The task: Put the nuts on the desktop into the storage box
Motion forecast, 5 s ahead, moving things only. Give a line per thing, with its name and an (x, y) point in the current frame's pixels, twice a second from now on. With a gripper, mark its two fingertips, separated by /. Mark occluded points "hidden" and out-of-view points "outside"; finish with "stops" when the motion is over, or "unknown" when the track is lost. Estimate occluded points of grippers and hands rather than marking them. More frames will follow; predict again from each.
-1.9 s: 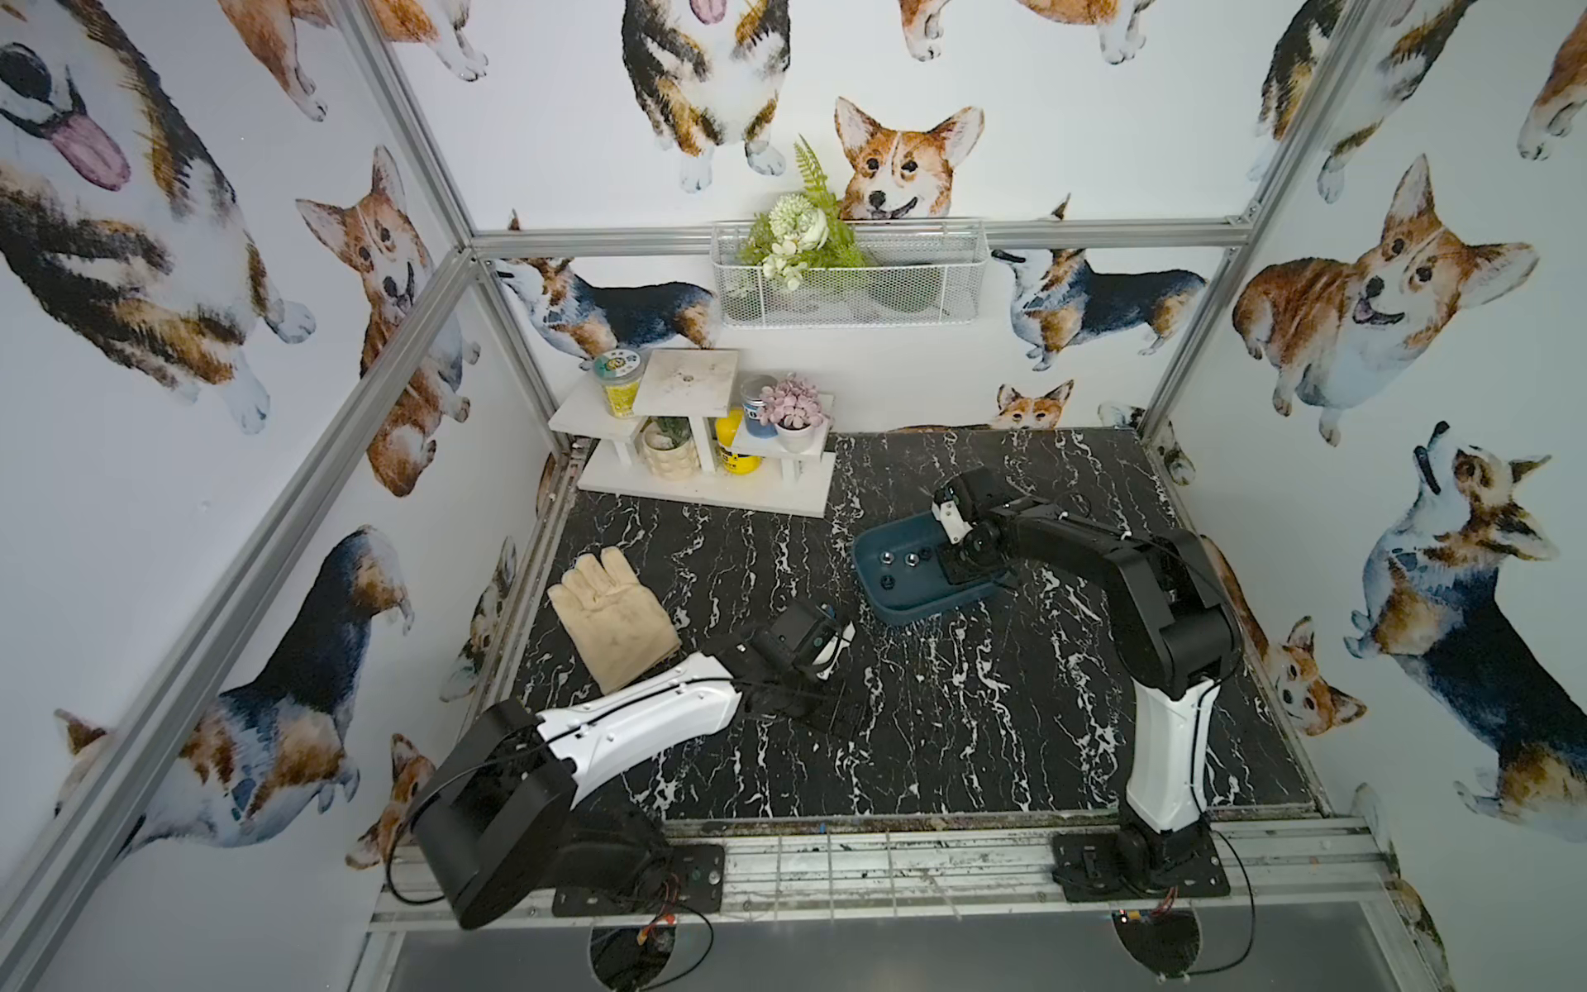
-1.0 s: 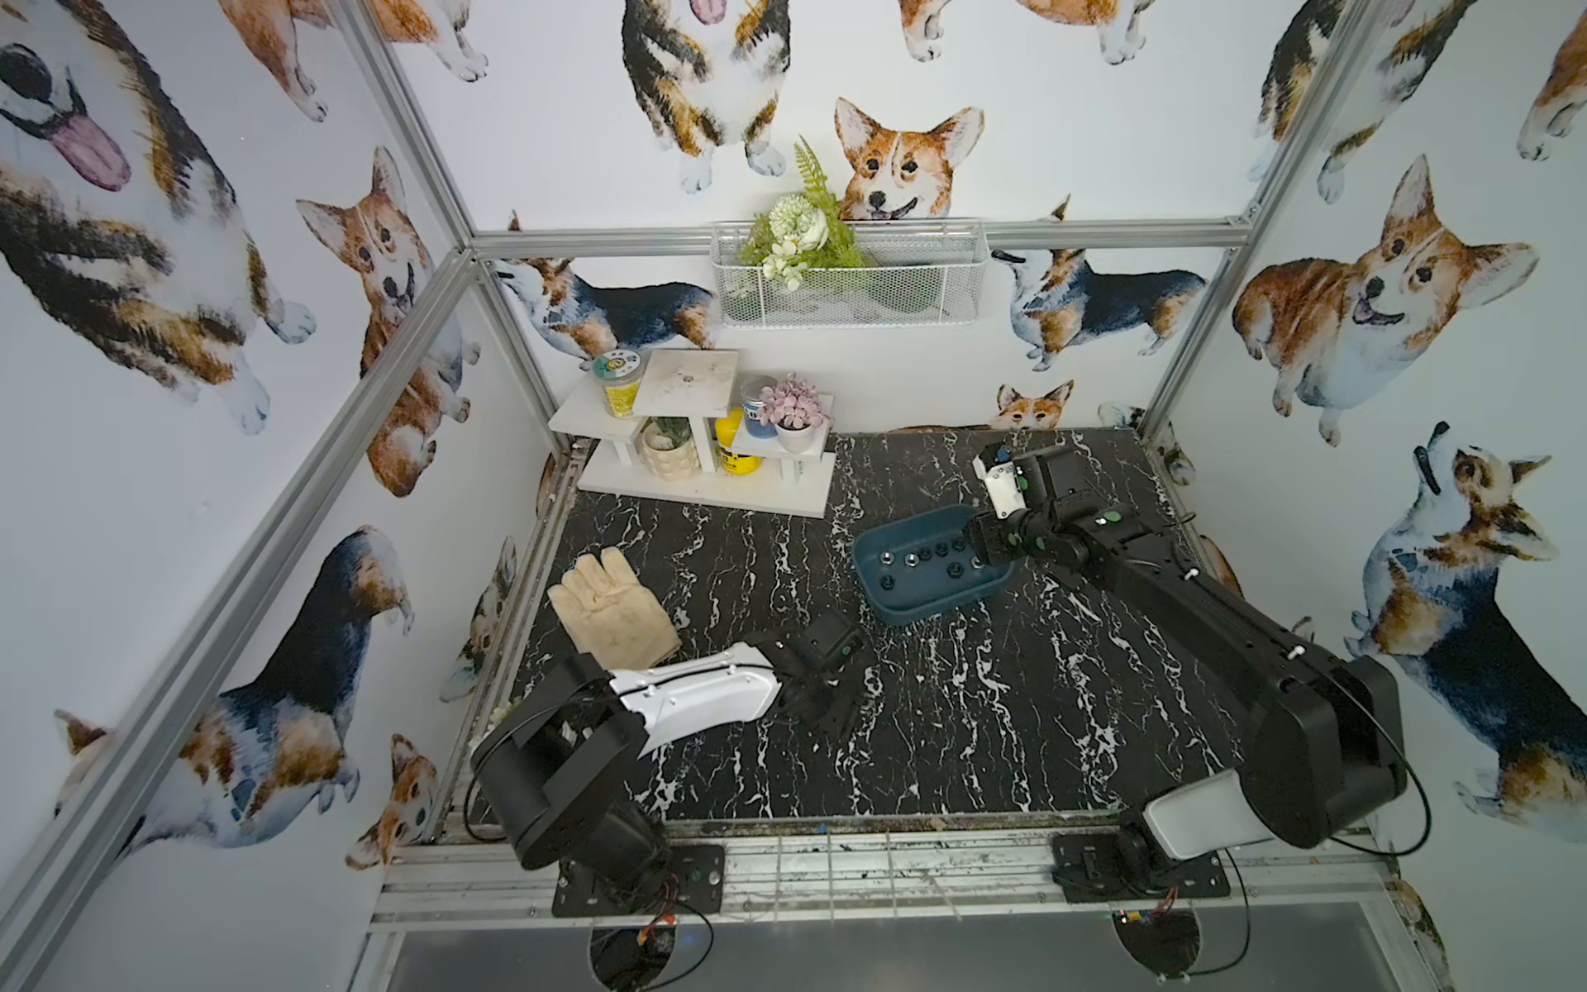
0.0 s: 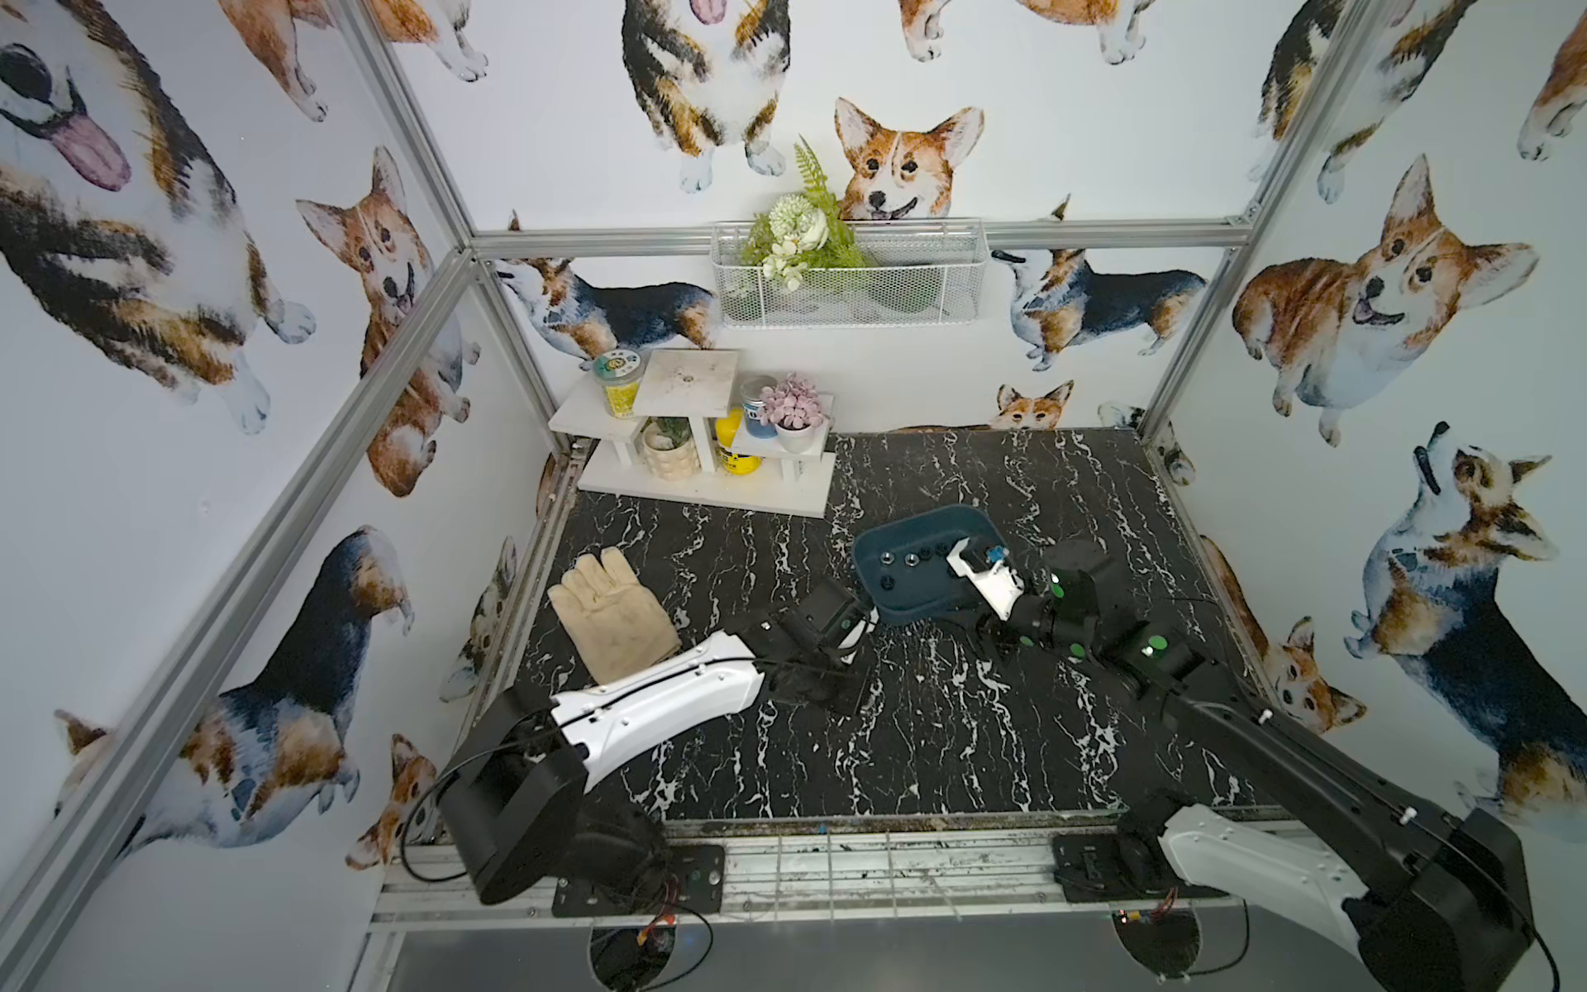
small metal nut: hidden (870, 680) (869, 678) (865, 670) hidden hidden (888, 563) stops
left gripper: (850, 712)/(856, 704) (863, 692)/(866, 683) (866, 683)/(869, 670) (857, 679)/(862, 652) (838, 678)/(843, 650) (823, 688)/(828, 659) (815, 694)/(820, 664) (819, 690)/(824, 663) (854, 713)/(865, 689) (863, 728)/(878, 710) (863, 729)/(874, 718)
right gripper: (955, 640)/(960, 615) (900, 679)/(903, 652) (867, 688)/(869, 667) (872, 664)/(872, 654) (906, 609)/(903, 600) (927, 591)/(921, 582) (934, 595)/(924, 581) (943, 579)/(935, 560) (956, 600)/(951, 579) (973, 614)/(968, 590) (982, 614)/(977, 589)

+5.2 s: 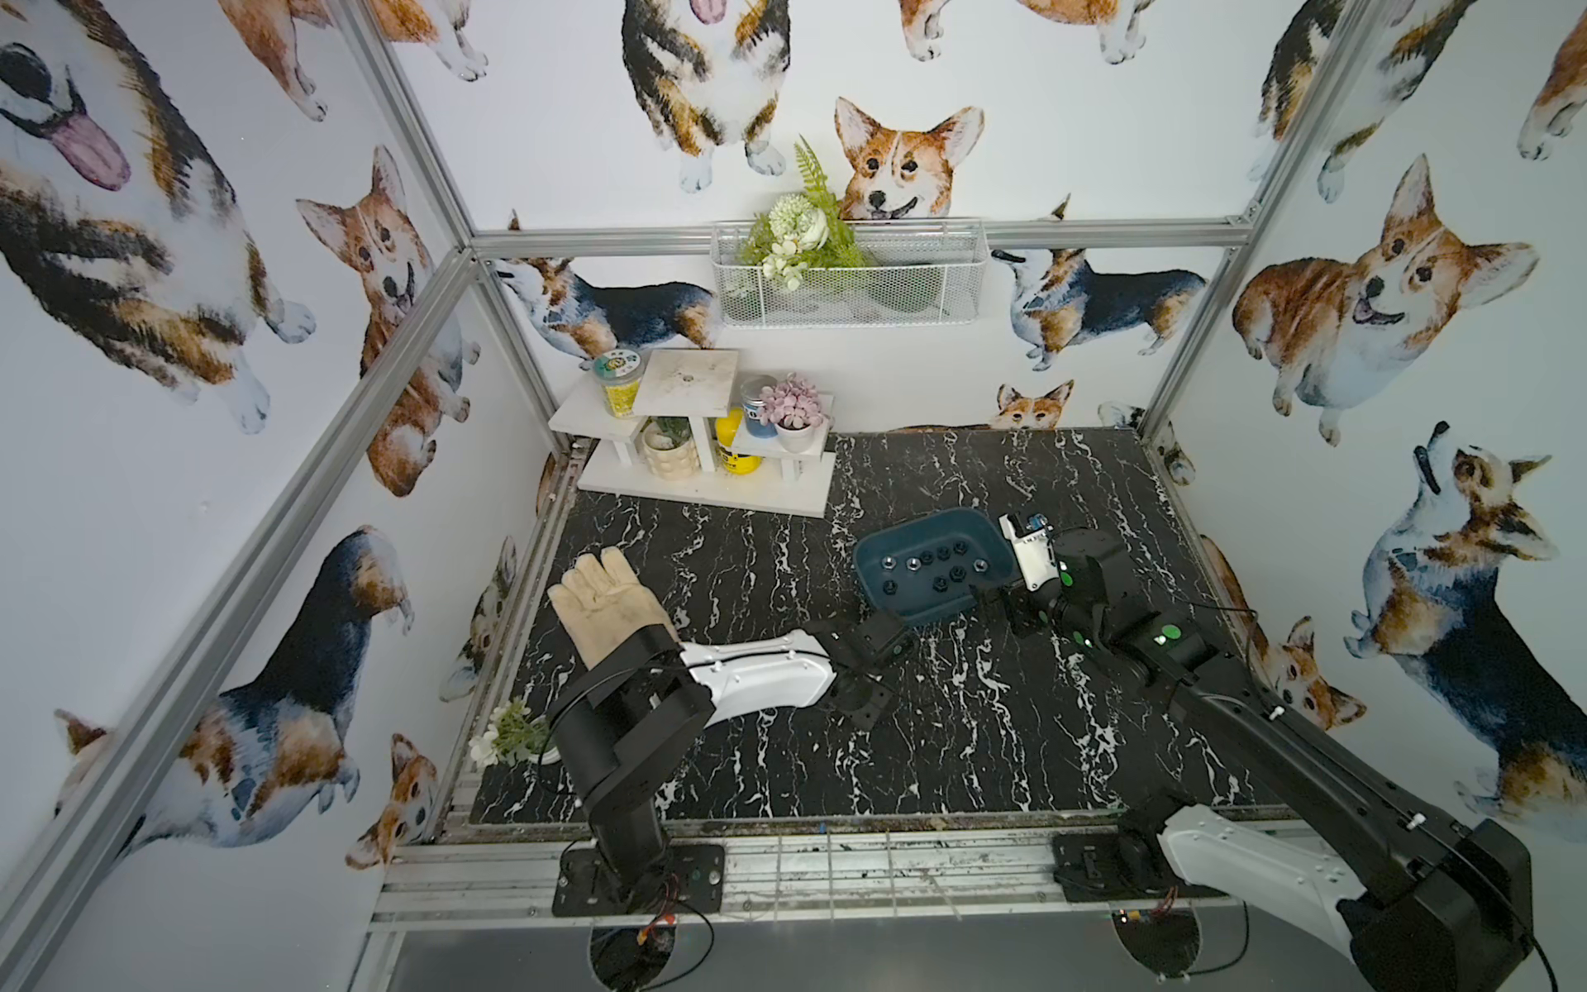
small metal nut: hidden hidden hidden (881, 657) (883, 647) (882, 647) (879, 638) (875, 613) hidden hidden hidden
left gripper: (868, 727)/(875, 719) (870, 729)/(878, 722) (872, 695)/(876, 686) (881, 662)/(881, 652) (883, 652)/(883, 642) (881, 654)/(881, 641) (870, 655)/(872, 632) (850, 639)/(851, 614) (820, 659)/(826, 633) (794, 683)/(804, 658) (782, 682)/(791, 657)
right gripper: (982, 613)/(977, 588) (979, 618)/(975, 593) (940, 677)/(945, 651) (910, 717)/(921, 690) (892, 693)/(904, 670) (880, 658)/(889, 642) (877, 643)/(882, 635) (885, 599)/(889, 589) (911, 579)/(910, 570) (923, 592)/(916, 583) (925, 593)/(913, 578)

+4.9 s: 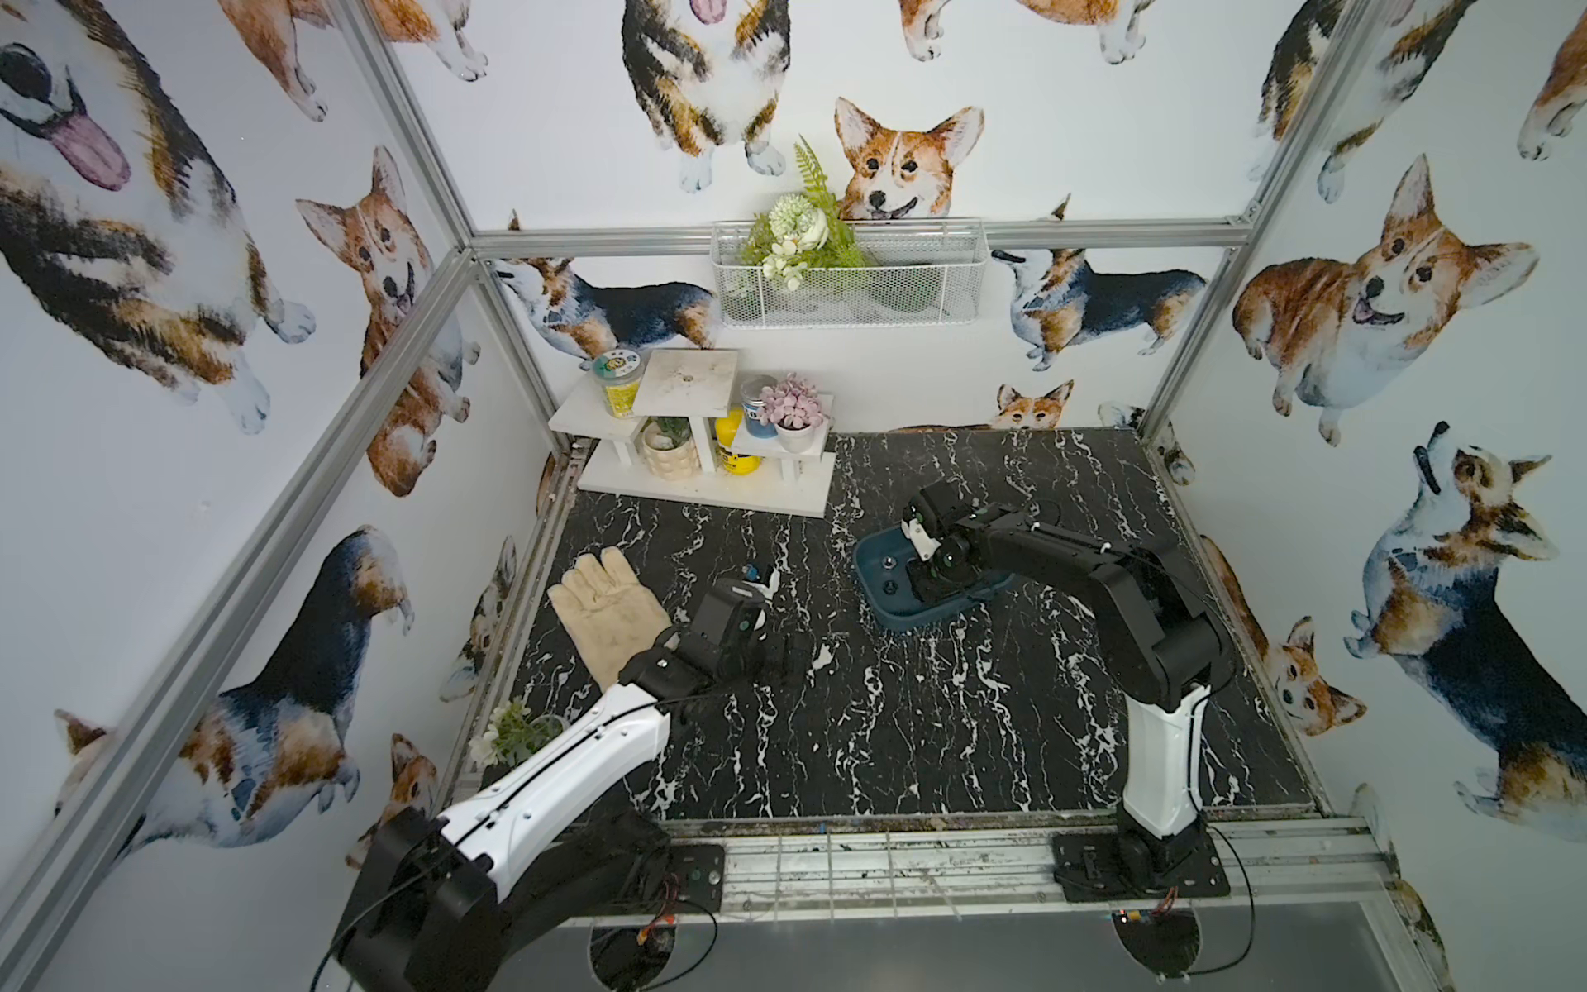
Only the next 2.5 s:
left gripper: (786, 687)/(796, 662) (764, 665)/(769, 635) (720, 633)/(712, 604) (715, 634)/(712, 610) (713, 629)/(713, 607) (717, 620)/(717, 598)
right gripper: (925, 598)/(913, 585) (927, 573)/(915, 551) (966, 598)/(964, 573) (1019, 625)/(1018, 600) (1044, 634)/(1044, 610) (1039, 625)/(1039, 600)

